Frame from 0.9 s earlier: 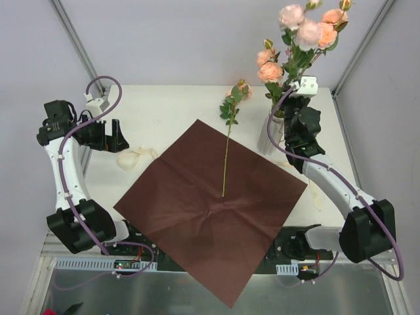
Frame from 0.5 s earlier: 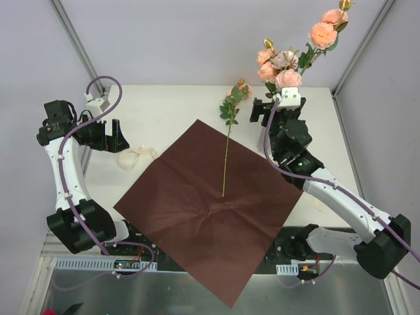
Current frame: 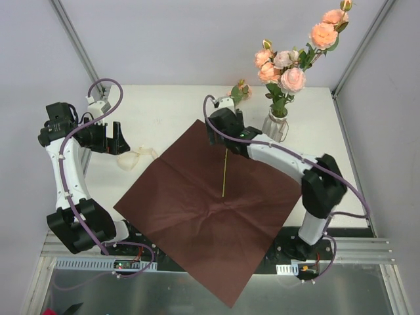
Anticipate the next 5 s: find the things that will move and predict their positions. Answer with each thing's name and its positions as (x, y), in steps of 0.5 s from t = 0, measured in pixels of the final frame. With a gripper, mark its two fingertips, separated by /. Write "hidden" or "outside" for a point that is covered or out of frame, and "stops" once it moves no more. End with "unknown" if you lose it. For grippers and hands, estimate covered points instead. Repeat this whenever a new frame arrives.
peach rose stem: (230, 128) (230, 128) (230, 128) (228, 129) (205, 137) (187, 154) (182, 163) (183, 163) (183, 162) (187, 151) (223, 70)
robot's right gripper: (214, 134)/(234, 130) (221, 141)/(235, 140) (222, 147)/(230, 147) (224, 147)/(225, 147) (211, 123)/(212, 123) (218, 97)/(218, 97) (191, 167)/(203, 158) (186, 168)/(196, 160) (188, 165)/(192, 162) (188, 163)/(188, 163) (207, 88)/(208, 88)

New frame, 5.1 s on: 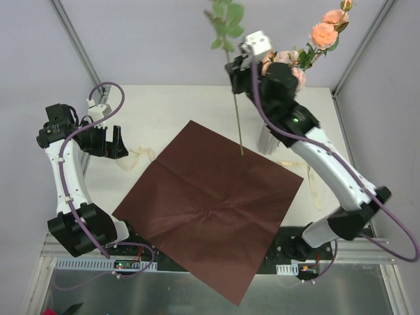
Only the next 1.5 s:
peach rose stem: (230, 53) (277, 29) (292, 39) (277, 62)
robot's right gripper: (227, 65)/(227, 65) (295, 26)/(296, 26) (297, 36)/(297, 36) (281, 71)/(301, 69)

